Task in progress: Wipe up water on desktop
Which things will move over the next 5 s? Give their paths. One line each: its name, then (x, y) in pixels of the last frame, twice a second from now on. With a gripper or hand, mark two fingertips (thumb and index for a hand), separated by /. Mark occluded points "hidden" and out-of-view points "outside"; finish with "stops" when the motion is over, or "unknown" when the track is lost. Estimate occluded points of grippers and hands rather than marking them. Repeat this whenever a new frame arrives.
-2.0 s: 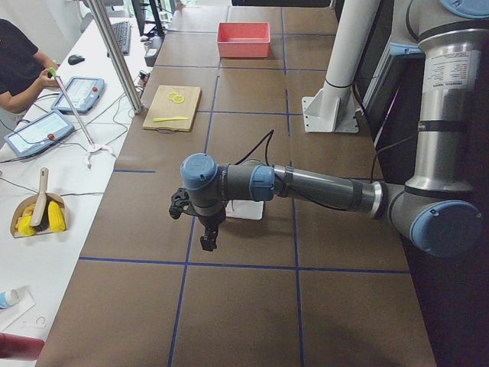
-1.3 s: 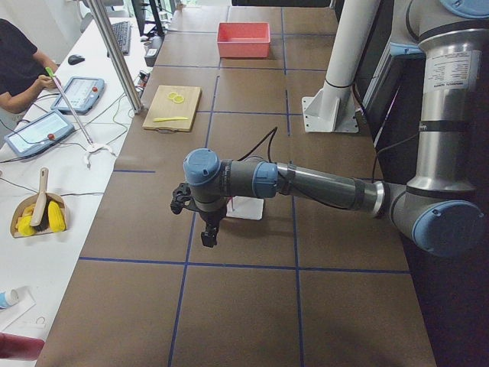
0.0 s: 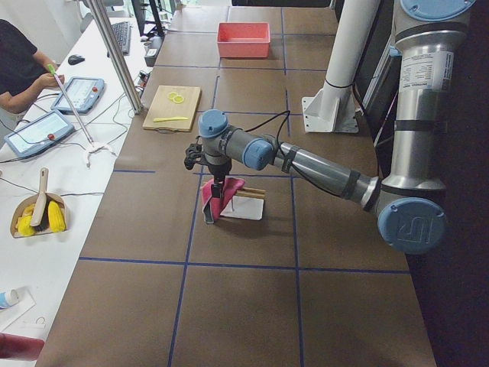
pink cloth: (219, 198) (219, 198) (219, 196) (219, 193) (218, 189) (217, 175) (219, 147) (226, 125) (233, 102) (236, 89) (235, 82)
robot's left gripper: (221, 197)/(226, 176) (221, 193)/(227, 175) (219, 193)/(226, 177) (218, 192)/(223, 181) (219, 183)/(219, 181) (218, 168)/(219, 167) (221, 136)/(221, 135) (230, 107)/(230, 107) (237, 91)/(236, 90) (236, 81)/(236, 80) (236, 75)/(236, 74)
robot's right gripper: (248, 2)/outside (248, 2)/outside (248, 2)/outside (248, 2)/outside (248, 2)/outside (248, 3)/outside (246, 3)/(244, 0) (238, 6)/(237, 4) (231, 15)/(229, 11) (229, 34)/(227, 28) (235, 50)/(232, 44)

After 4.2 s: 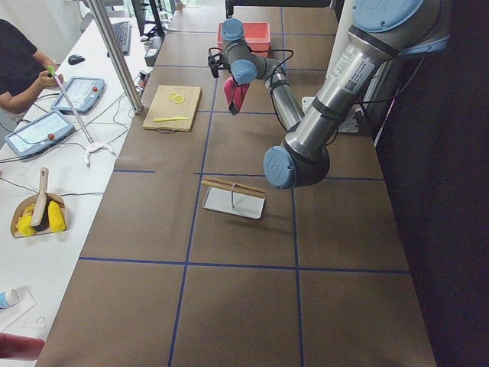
pink cloth: (236, 93) (236, 86) (236, 81) (236, 80) (237, 79) (239, 78) (242, 77) (243, 75) (242, 72) (242, 70) (244, 65)
human hand on the right: (58, 73)/(63, 79) (58, 73)/(63, 79) (58, 73)/(63, 79) (58, 73)/(63, 79) (58, 73)/(63, 79) (51, 67)/(53, 72) (20, 40)/(13, 43) (2, 18)/(0, 23) stops
robot's left gripper: (237, 86)/(237, 85) (236, 77)/(236, 77) (236, 75)/(236, 74) (235, 73)/(235, 72) (236, 72)/(235, 71) (241, 70)/(240, 69) (244, 69)/(244, 68) (245, 67)/(245, 66) (247, 66)/(246, 66) (247, 66)/(247, 65) (247, 69)/(244, 58)
robot's right gripper: (229, 21)/(227, 17) (231, 41)/(229, 35) (236, 54)/(232, 48) (235, 55)/(231, 49) (242, 60)/(235, 51) (246, 64)/(237, 54) (248, 66)/(239, 56) (248, 68)/(240, 59) (247, 66)/(243, 62) (245, 65)/(244, 64) (247, 61)/(247, 60)

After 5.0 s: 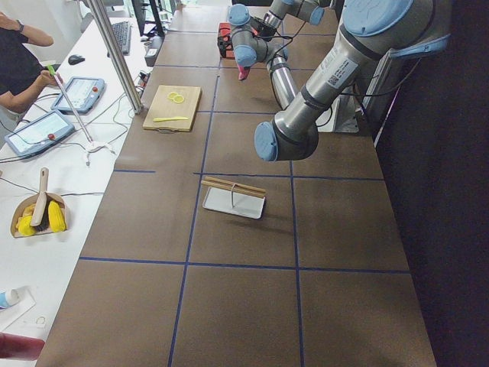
pink cloth: (244, 65) (253, 63) (253, 75) (251, 90) (251, 96) (253, 88) (254, 79) (254, 90) (253, 90) (251, 73) (248, 55)
human hand on the right: (2, 15)/(0, 19) (2, 14)/(0, 18) (22, 34)/(23, 39) (46, 58)/(48, 63) (61, 73)/(65, 79) stops
robot's left gripper: (246, 69)/(243, 57) (227, 71)/(223, 53) (210, 91)/(210, 72) (195, 106)/(197, 87) (182, 126)/(189, 107) (181, 143)/(191, 124) (180, 150)/(190, 132) (171, 164)/(185, 146) (163, 175)/(180, 158) stops
robot's right gripper: (248, 60)/(247, 60) (257, 61)/(256, 60) (259, 74)/(259, 73) (254, 94)/(254, 94) (245, 99)/(245, 99) (253, 73)/(253, 73) (254, 77)/(254, 76) (252, 99)/(252, 98) (250, 93)/(251, 93) (252, 74)/(252, 73) (248, 55)/(248, 55)

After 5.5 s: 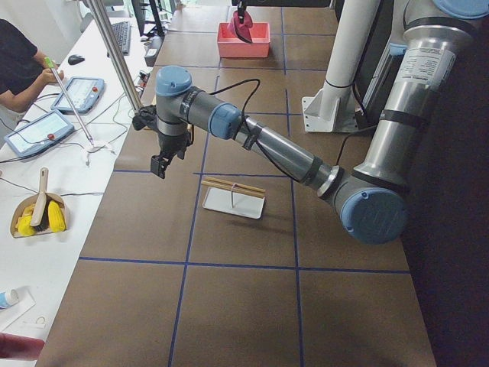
pink cloth: (241, 26) (241, 29) (240, 32) (241, 36) (242, 41) stops
robot's left gripper: (163, 177)/(180, 160) (164, 177)/(181, 159) (166, 178)/(183, 160) (166, 178)/(183, 160) (167, 182)/(184, 163) (180, 206)/(194, 184) (196, 241)/(207, 216) (208, 253)/(218, 227) (208, 248)/(218, 222) stops
robot's right gripper: (240, 23)/(240, 22) (243, 14)/(243, 14) (240, 25)/(240, 24) (239, 31)/(239, 29) (235, 20)/(235, 14) (238, 0)/outside outside stops

